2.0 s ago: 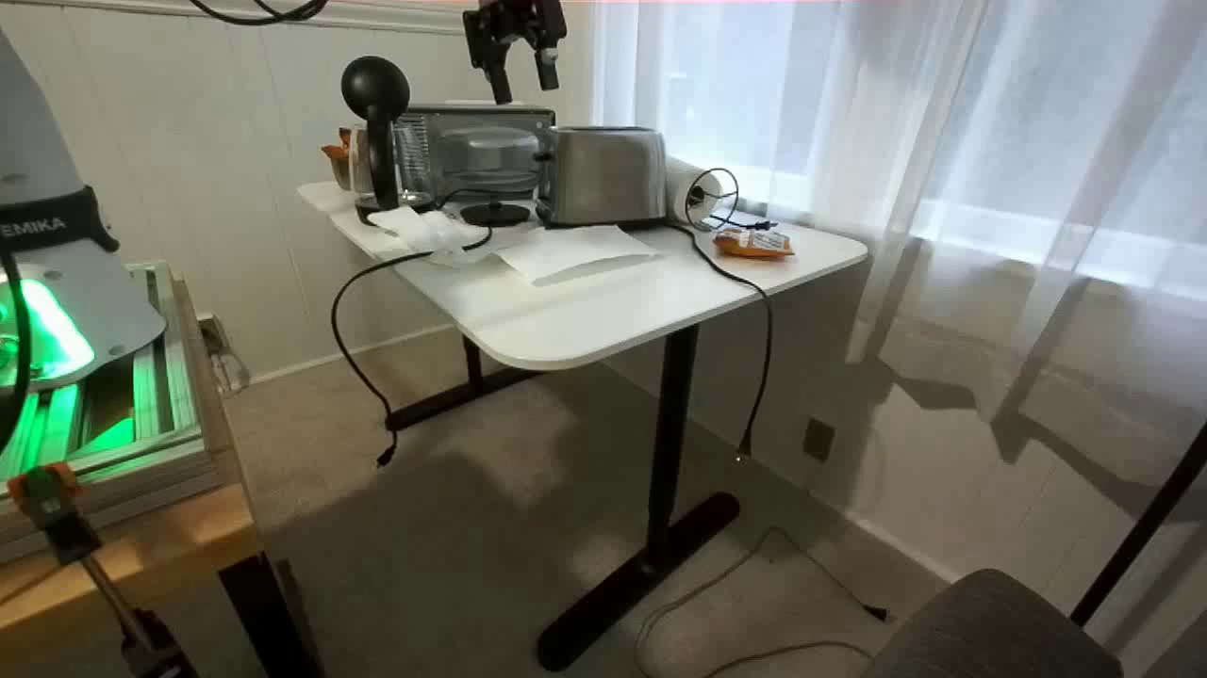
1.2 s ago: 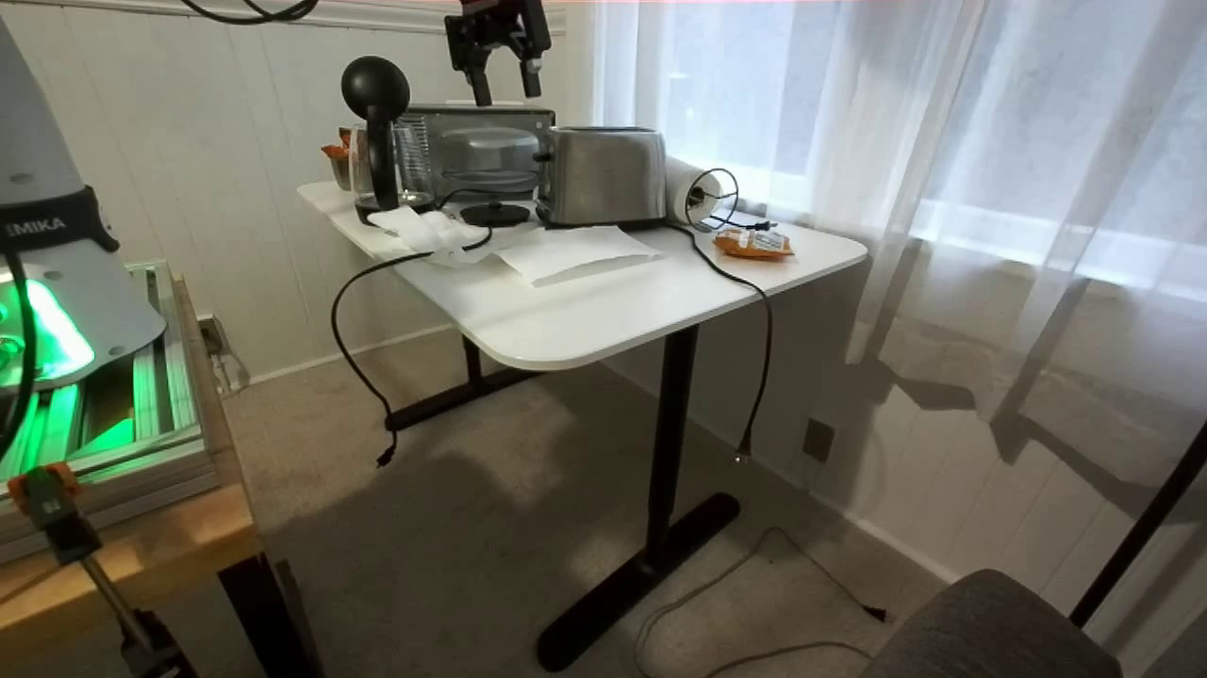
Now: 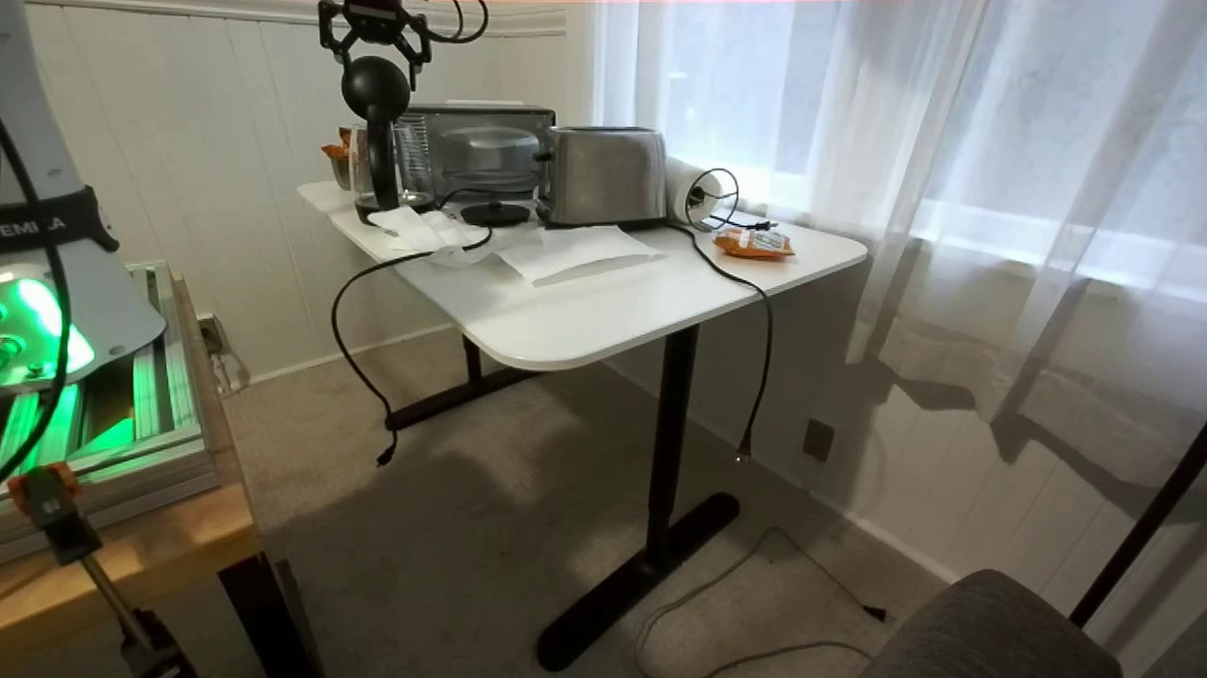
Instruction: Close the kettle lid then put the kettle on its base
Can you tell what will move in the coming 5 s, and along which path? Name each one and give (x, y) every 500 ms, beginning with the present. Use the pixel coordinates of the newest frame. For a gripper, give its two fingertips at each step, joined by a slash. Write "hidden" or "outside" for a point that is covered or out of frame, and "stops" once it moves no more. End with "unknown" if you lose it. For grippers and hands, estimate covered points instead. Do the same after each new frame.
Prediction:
gripper: (413, 90)/(355, 82) (406, 86)/(349, 79) (402, 83)/(345, 78) (393, 78)/(338, 76) (401, 80)/(350, 81) (401, 84)/(352, 85) (402, 94)/(354, 93) (404, 99)/(355, 97) stops

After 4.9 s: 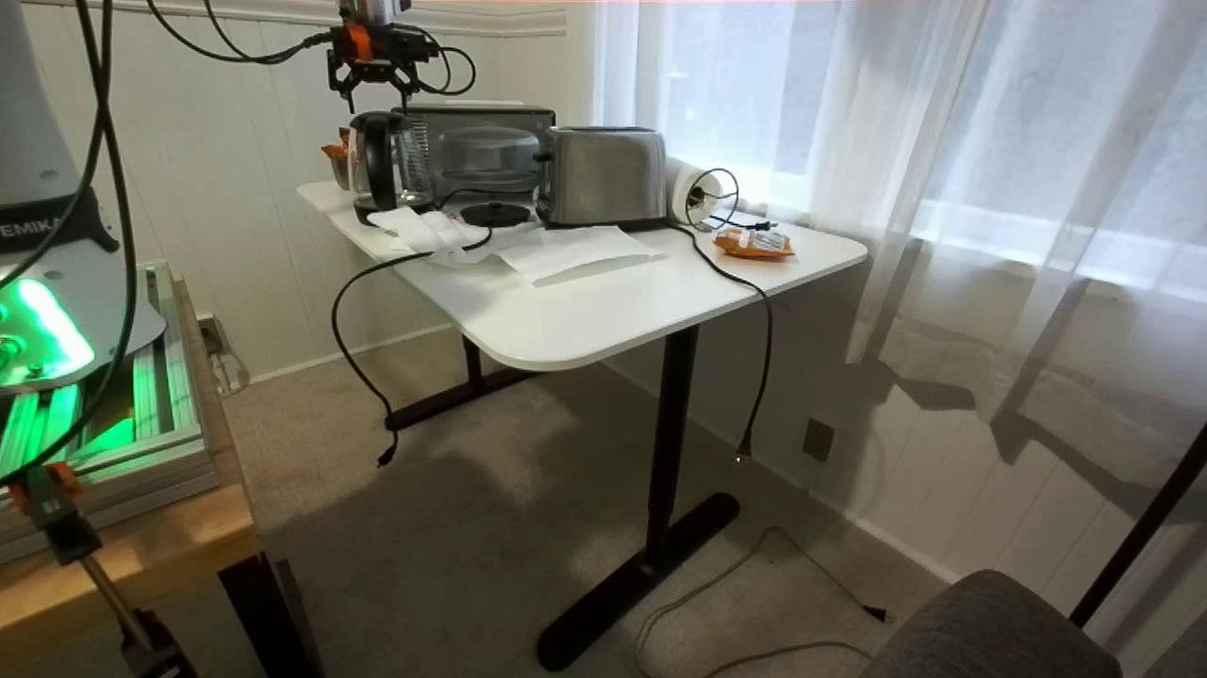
gripper: (403, 112)/(356, 111) (384, 87)/(332, 81) (373, 102)/(317, 91) (384, 129)/(328, 125) (394, 142)/(340, 142) (406, 145)/(355, 146) (412, 148)/(364, 149) (405, 155)/(376, 155) (402, 154)/(379, 155) (404, 143)/(382, 144) (408, 121)/(386, 122)

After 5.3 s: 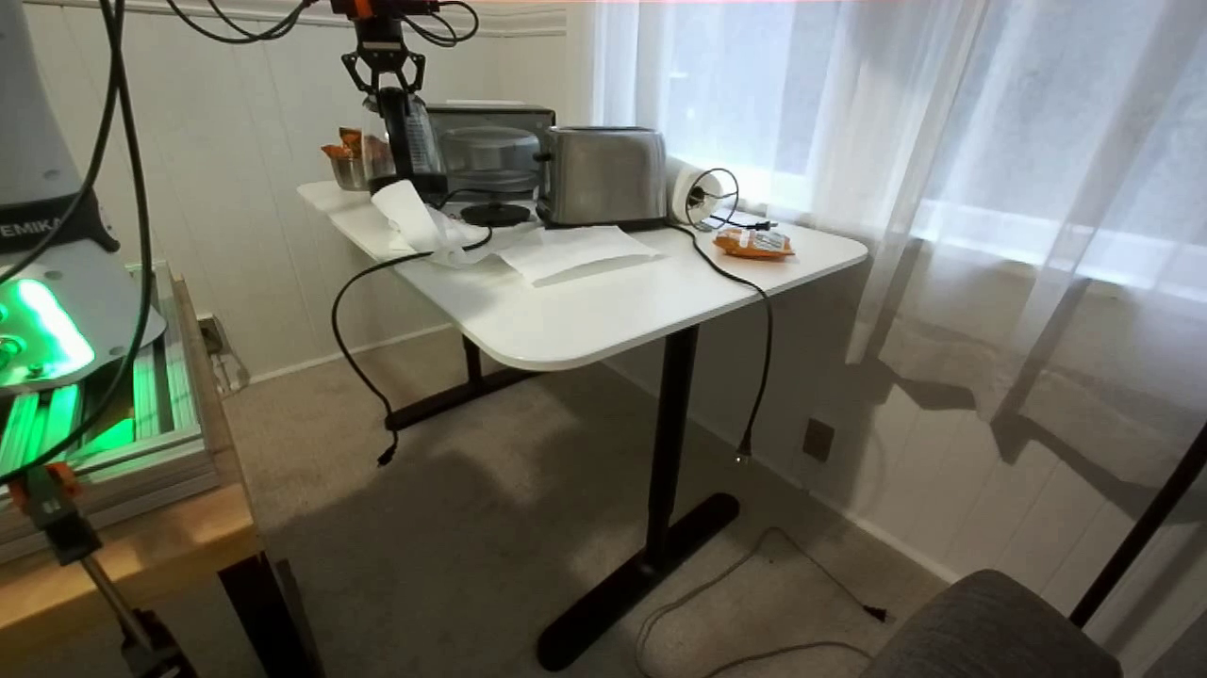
glass electric kettle: (404, 145) (412, 124) (435, 126) (459, 130) (467, 134) (463, 139) (459, 144) (463, 140) (470, 134) (479, 130) (484, 133)
gripper: (409, 116)/(387, 117) (413, 93)/(391, 94) (438, 81)/(415, 86) (457, 92)/(434, 98) (459, 74)/(437, 82) (451, 77)/(430, 83) (451, 93)/(430, 99) (456, 99)/(436, 104) (456, 89)/(436, 91) (478, 84)/(458, 85) (482, 90)/(461, 89)

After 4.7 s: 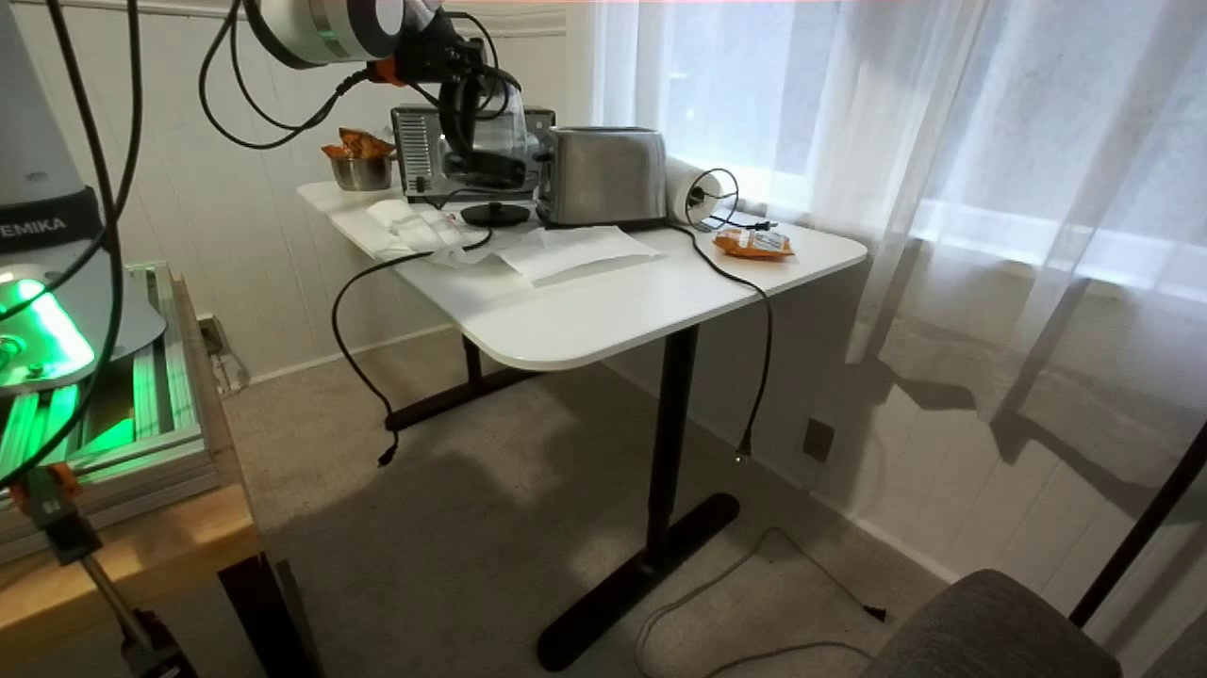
glass electric kettle: (483, 130) (485, 134) (487, 143) (490, 149) (492, 155) (493, 158) stops
gripper: (480, 85)/(460, 85) (483, 92)/(463, 90) (485, 104)/(466, 101) (487, 113)/(467, 110) (489, 117)/(469, 114) (484, 128)/(464, 125) (483, 135)/(462, 132) (486, 142)/(465, 141) (486, 143)/(458, 141) (491, 144)/(447, 141) (474, 142)/(433, 143)

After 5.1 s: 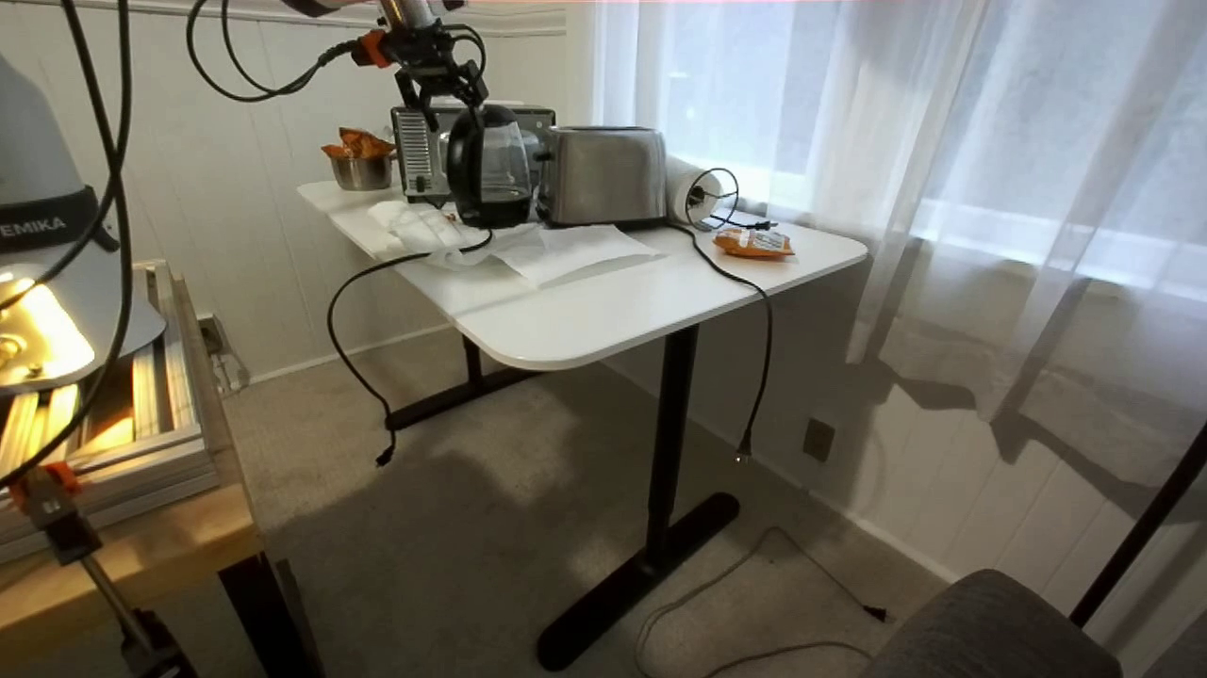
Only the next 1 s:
gripper: (479, 126)/(438, 130) (484, 42)/(442, 45) outside

